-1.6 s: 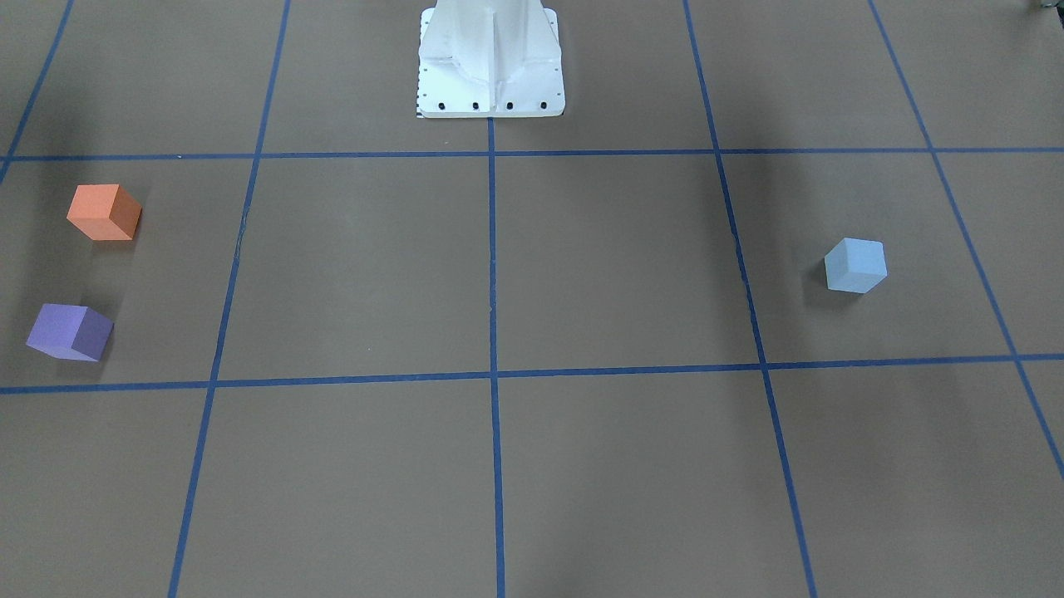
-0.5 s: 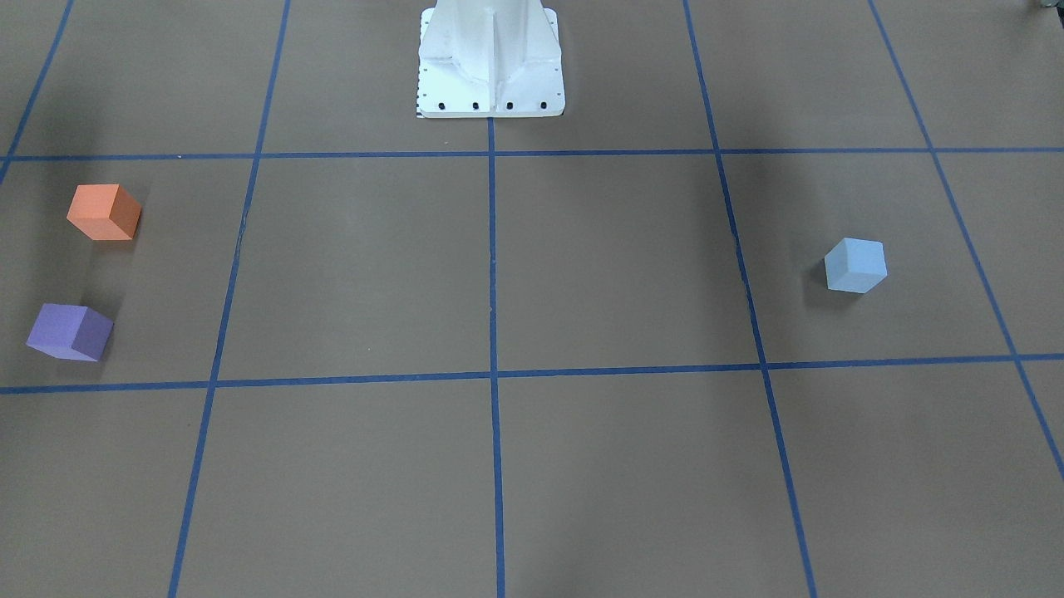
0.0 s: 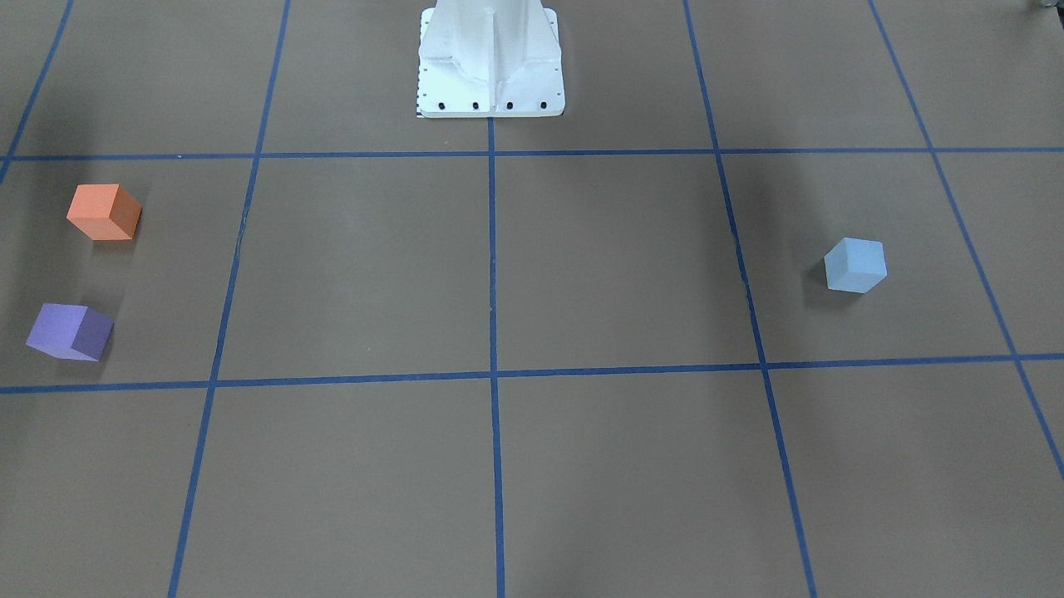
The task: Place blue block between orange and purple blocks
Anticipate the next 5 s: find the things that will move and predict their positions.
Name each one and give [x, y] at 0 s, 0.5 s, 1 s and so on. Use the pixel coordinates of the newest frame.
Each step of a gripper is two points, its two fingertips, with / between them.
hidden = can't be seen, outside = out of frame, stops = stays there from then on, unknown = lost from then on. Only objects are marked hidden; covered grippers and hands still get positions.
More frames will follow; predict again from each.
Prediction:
light blue block: [854, 266] [854, 266] [854, 266] [852, 266] [838, 271] [824, 275] [770, 276] [644, 271] [519, 266] [499, 267] [495, 267]
robot's left gripper: outside [997, 277]/[937, 254] [897, 275]/[843, 260] [885, 273]/[830, 263] [879, 270]/[827, 260] [854, 271]/[821, 264] [793, 287]/[760, 280] [614, 259]/[580, 255] [525, 259]/[492, 260] [524, 254]/[473, 255] [544, 252]/[482, 253]

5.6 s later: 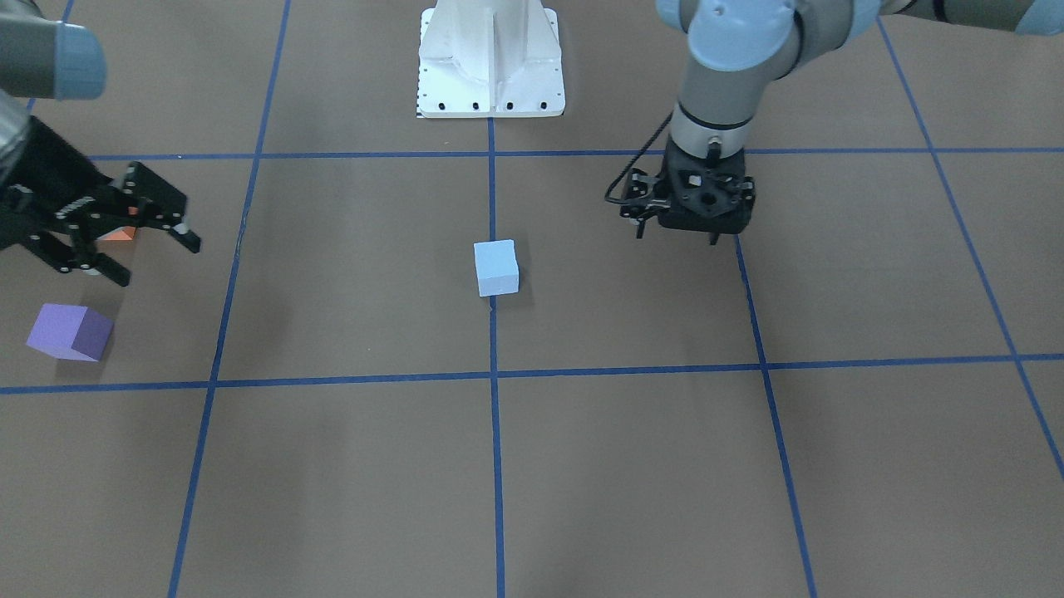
light blue block: [495, 267] [495, 267] [495, 267] [495, 267] [495, 267] [480, 279] [461, 294] [396, 305] [223, 306] [124, 299] [91, 284]
robot's left gripper: [708, 238]/[643, 231] [866, 242]/[798, 227] outside/[1019, 221] outside outside outside outside outside outside stops
robot's right gripper: [199, 251]/[132, 282] [384, 239]/[315, 257] [484, 209]/[420, 218] [523, 233]/[466, 240] [532, 259]/[475, 268] [524, 269]/[471, 278] [510, 279]/[477, 284] [425, 312]/[388, 318] [243, 315]/[200, 322] [108, 293]/[64, 298] [75, 275]/[33, 278]

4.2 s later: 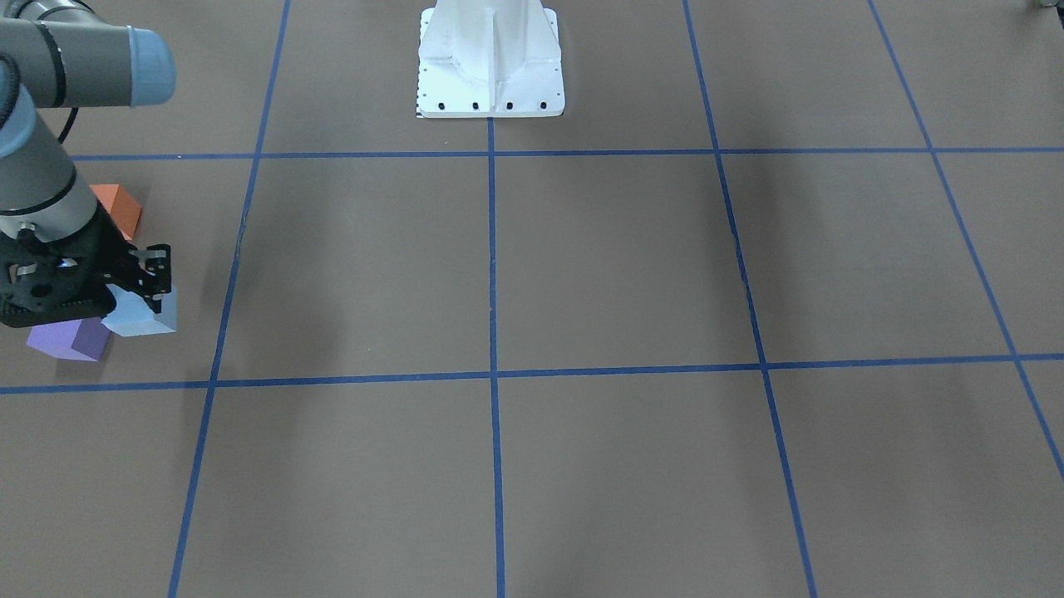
light blue block: [141, 307] [108, 292] [75, 276] [63, 268] [68, 266] [73, 263] [73, 268] [71, 277] [68, 285] stops
robot's right gripper: [164, 311]/[119, 317] [83, 281]/[40, 285] [74, 275]/[34, 276] [66, 270]/[28, 269] [76, 266]/[40, 265] [87, 267]/[50, 266] [86, 271]/[33, 269] [91, 262]/[24, 263] outside outside outside

